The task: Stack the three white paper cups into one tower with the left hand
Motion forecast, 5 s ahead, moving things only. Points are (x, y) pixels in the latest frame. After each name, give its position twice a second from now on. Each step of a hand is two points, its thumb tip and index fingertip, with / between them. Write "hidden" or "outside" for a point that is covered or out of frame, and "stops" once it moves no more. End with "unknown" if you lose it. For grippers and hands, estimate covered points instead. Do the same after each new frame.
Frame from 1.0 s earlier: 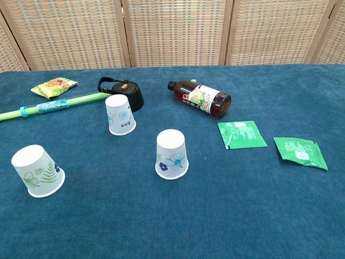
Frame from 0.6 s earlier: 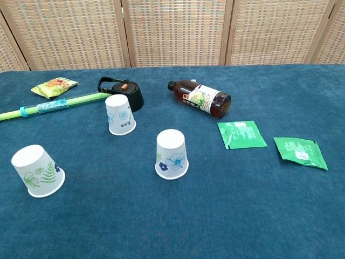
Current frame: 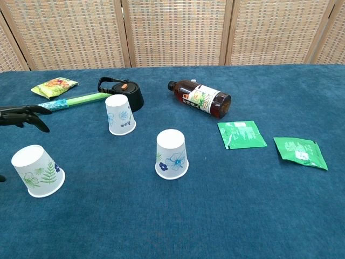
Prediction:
white paper cup with green leaf print: (39, 171) (36, 172) (58, 125) (139, 97) (176, 112) (172, 123) (167, 122) (169, 144) (170, 147) stops
left robot hand: (5, 179)/(49, 131) (24, 177)/(43, 152) (45, 131)/(64, 103) (130, 99)/(148, 71) (170, 112)/(187, 87) (168, 122)/(184, 99) (161, 121)/(180, 98) (149, 107)/(192, 55) (117, 94)/(141, 62) (105, 108)/(121, 88) (110, 114)/(123, 94)

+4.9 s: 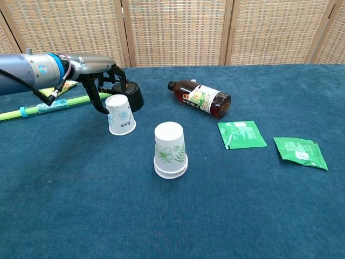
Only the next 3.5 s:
white paper cup with blue flower print: (120, 114) (118, 118) (122, 106) (151, 81) (159, 104) (166, 114) (170, 141) (171, 147)
left robot hand: (109, 113)/(123, 93) (113, 120)/(123, 99) (116, 107)/(126, 90) (140, 81)/(156, 57) (150, 103)/(166, 80) (158, 114)/(174, 93) (155, 122)/(197, 72) (79, 101)/(112, 36)

